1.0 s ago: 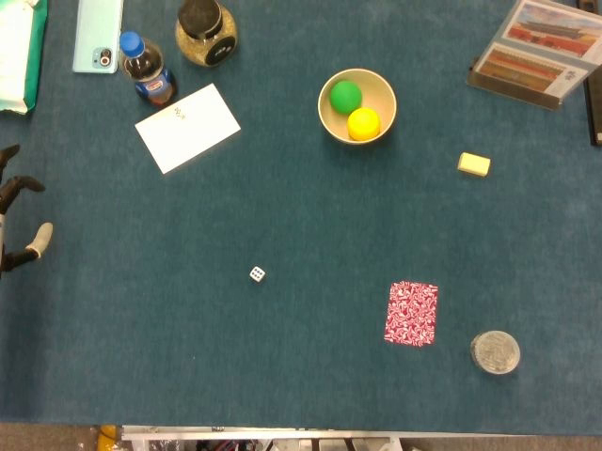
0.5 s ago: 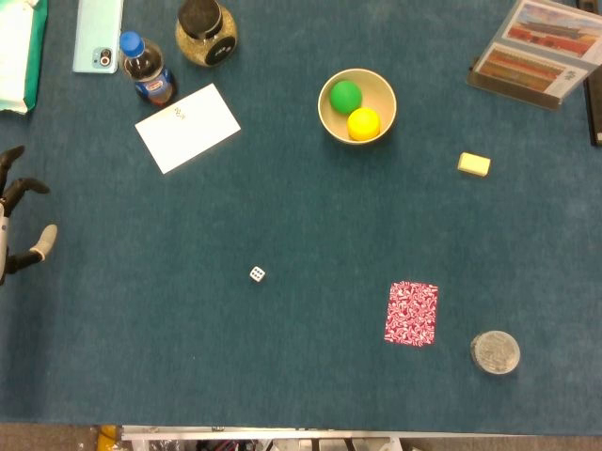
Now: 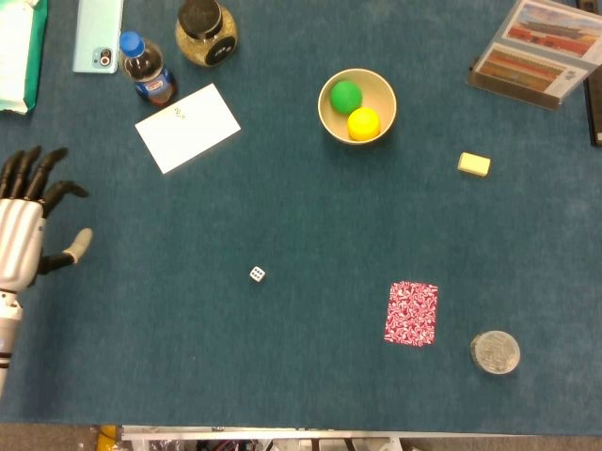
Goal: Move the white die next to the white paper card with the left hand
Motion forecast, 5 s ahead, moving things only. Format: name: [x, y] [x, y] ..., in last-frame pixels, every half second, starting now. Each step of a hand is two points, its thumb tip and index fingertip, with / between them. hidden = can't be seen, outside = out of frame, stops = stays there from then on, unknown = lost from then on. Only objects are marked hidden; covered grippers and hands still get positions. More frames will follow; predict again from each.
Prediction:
left robot hand: [87, 231]/[87, 195] [139, 242]/[145, 207] [183, 261]/[192, 225] [218, 285]/[232, 248] [243, 295]/[258, 260] [252, 290]/[269, 259] [255, 281]/[276, 256] [249, 287]/[271, 262] [256, 287]/[279, 265] [252, 284]/[273, 264] [252, 283]/[268, 266]

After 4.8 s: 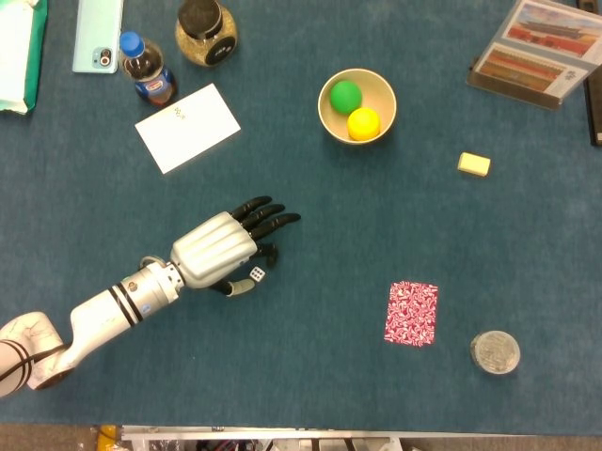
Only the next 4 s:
white die: [258, 274] [258, 274] [256, 276] [255, 268] [222, 221] [161, 222] [154, 204] [193, 199] [208, 195]
left robot hand: [252, 283]/[270, 265] [251, 283]/[266, 267] [253, 281]/[263, 270] [252, 274]/[261, 262] [220, 228]/[226, 213] [159, 230]/[160, 213] [124, 211]/[124, 162] [118, 214]/[120, 172] [97, 202]/[98, 174]

